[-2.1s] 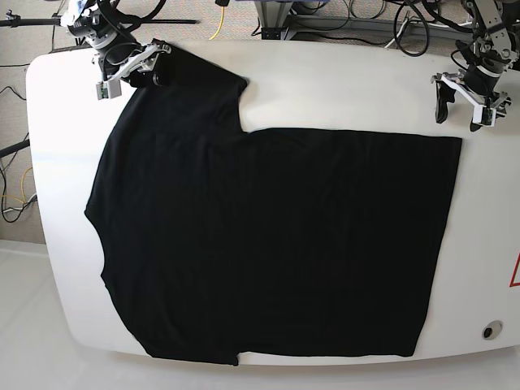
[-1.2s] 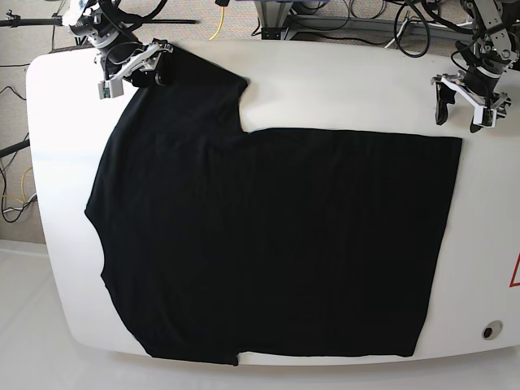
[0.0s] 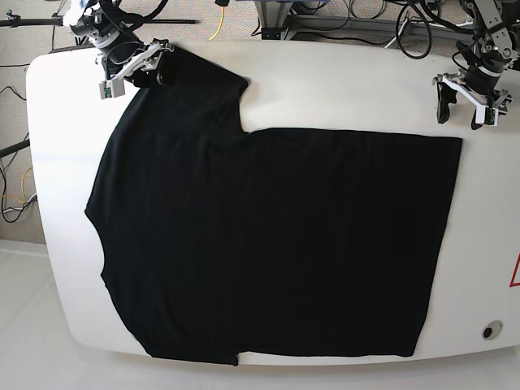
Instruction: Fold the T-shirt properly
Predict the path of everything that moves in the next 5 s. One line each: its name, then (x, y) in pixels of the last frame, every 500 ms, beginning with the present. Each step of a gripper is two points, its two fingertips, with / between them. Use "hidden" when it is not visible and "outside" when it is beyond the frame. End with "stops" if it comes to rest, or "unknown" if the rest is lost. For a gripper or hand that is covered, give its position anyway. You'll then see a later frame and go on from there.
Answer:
robot's left gripper: (473, 132)/(444, 126) (472, 133)/(443, 127) (471, 133)/(443, 127) (473, 145)/(444, 139) (475, 165)/(446, 159) (464, 160)/(435, 154) (468, 156)/(440, 153) (467, 162)/(440, 161) (453, 163)/(446, 162) (451, 162)/(447, 162) (455, 165)/(439, 165)
robot's right gripper: (170, 82)/(149, 83) (162, 82)/(158, 82) (162, 82)/(160, 82) (169, 82)/(164, 83) (169, 82)/(165, 82) stops

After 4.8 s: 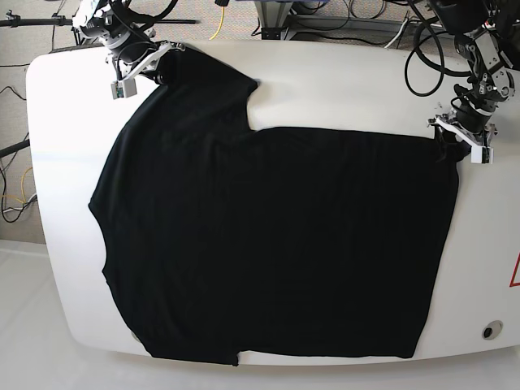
black T-shirt: (266, 226) (266, 225) (269, 215) (273, 197) (274, 192) (277, 190) (277, 193) (275, 208) (275, 221) (277, 228) (279, 235)
robot's left gripper: (455, 163)/(439, 162) (451, 166)/(444, 165) (452, 146)/(452, 145) (452, 118)/(451, 117) (455, 112)/(454, 112) (466, 113)/(465, 112) (474, 127)/(473, 127) (474, 175)/(473, 175) (475, 190)/(474, 190) (476, 204)/(475, 204) (466, 212)/(465, 212)
robot's right gripper: (171, 81)/(169, 81) (172, 82)/(170, 82) (167, 71)/(166, 72) (162, 53)/(161, 53) (160, 53)/(159, 53) (164, 58)/(163, 58) (163, 71)/(162, 71) (159, 119)/(158, 119) (151, 139)/(150, 139) (147, 164)/(146, 164) (150, 179)/(149, 179)

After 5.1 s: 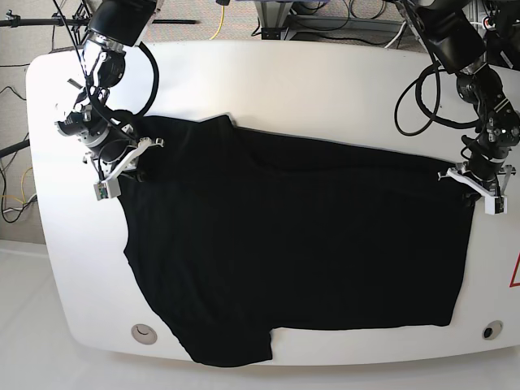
black T-shirt: (279, 236) (281, 240) (283, 245) stops
robot's left gripper: (466, 212)/(465, 212) (467, 216)/(466, 216) (470, 230)/(469, 230) (470, 230)/(469, 230) (468, 222)/(467, 223) (488, 220)/(464, 221) (505, 234)/(477, 233) (491, 211)/(465, 208) (489, 189)/(464, 186) stops
robot's right gripper: (150, 181)/(149, 181) (148, 202)/(147, 202) (147, 218)/(146, 218) (143, 224)/(142, 224) (145, 223)/(144, 223) (150, 221)/(119, 224) (132, 214)/(99, 218) (141, 178)/(109, 184) (149, 167)/(119, 172) (153, 166)/(123, 170) (152, 172)/(125, 174)

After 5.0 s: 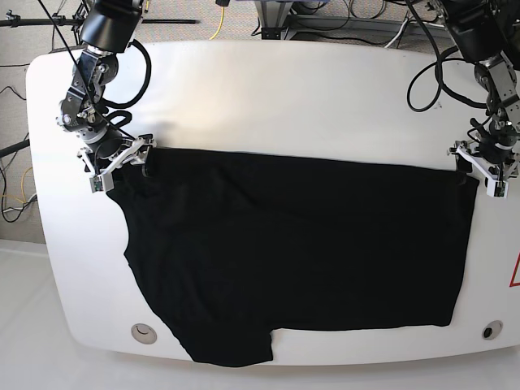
black T-shirt: (283, 246) (283, 246) (284, 246) (283, 246) (283, 247) (284, 243) (290, 229) (295, 206) (302, 175) (300, 165) (300, 162)
robot's left gripper: (487, 191)/(462, 189) (487, 196)/(463, 194) (479, 190)/(457, 189) (480, 190)/(458, 190) (476, 193)/(458, 194) (466, 193)/(464, 193) (470, 175)/(468, 175) (478, 139)/(477, 139) (487, 103)/(485, 103) (483, 88)/(482, 87) (482, 85)/(480, 85)
robot's right gripper: (152, 172)/(125, 174) (147, 172)/(128, 174) (140, 173)/(138, 173) (139, 173)/(138, 173) (140, 173)/(138, 173) (141, 170)/(139, 170) (144, 155)/(142, 155) (146, 129)/(144, 130) (143, 99)/(141, 100) (142, 86)/(140, 86) (144, 81)/(142, 81)

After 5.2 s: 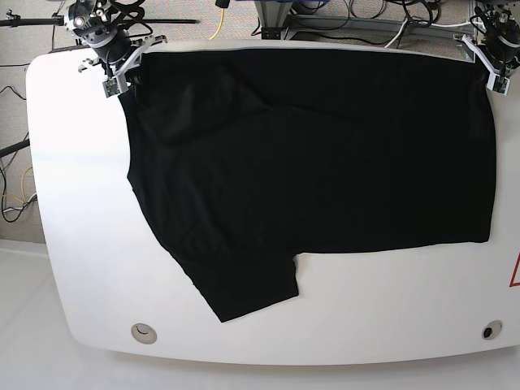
robot's left gripper: (483, 87)/(480, 86) (497, 100)/(477, 93) outside/(508, 113) outside/(512, 156) outside/(500, 209) (511, 219)/(488, 218) (480, 235)/(460, 235) (485, 230)/(466, 232) (488, 234)/(468, 236) (485, 234)/(466, 236) (490, 232)/(471, 235)
robot's right gripper: (144, 81)/(142, 81) (151, 78)/(129, 85) (139, 97)/(116, 104) (125, 140)/(101, 146) (123, 190)/(99, 196) (166, 205)/(144, 212) (180, 213)/(160, 218) (170, 222)/(151, 224) (162, 244)/(142, 244) (172, 243)/(154, 242) (174, 242)/(154, 242)

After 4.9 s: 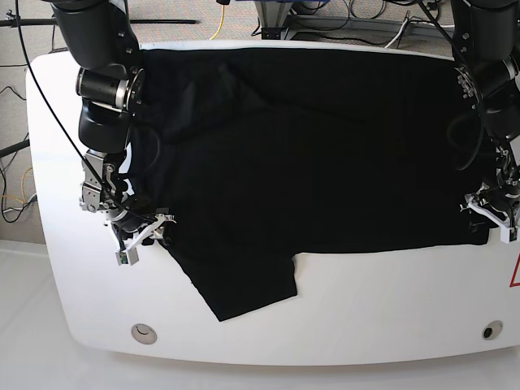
robot's left gripper: (491, 233)/(471, 236) (492, 225)/(473, 228) (494, 225)/(474, 228) (493, 223)/(474, 226) (497, 218)/(478, 222) (494, 219)/(475, 222) (491, 220)/(476, 222) (480, 222)/(480, 222) (481, 220)/(481, 220) (484, 218)/(483, 218) (504, 246)/(503, 246)
robot's right gripper: (173, 242)/(154, 242) (179, 243)/(160, 243) (191, 243)/(175, 243) (191, 238)/(185, 238) (189, 237)/(187, 237) (189, 237)/(188, 237) (189, 237)/(188, 237) (189, 237)/(187, 237) (188, 238)/(187, 238) (188, 236)/(187, 236) (167, 245)/(165, 246)

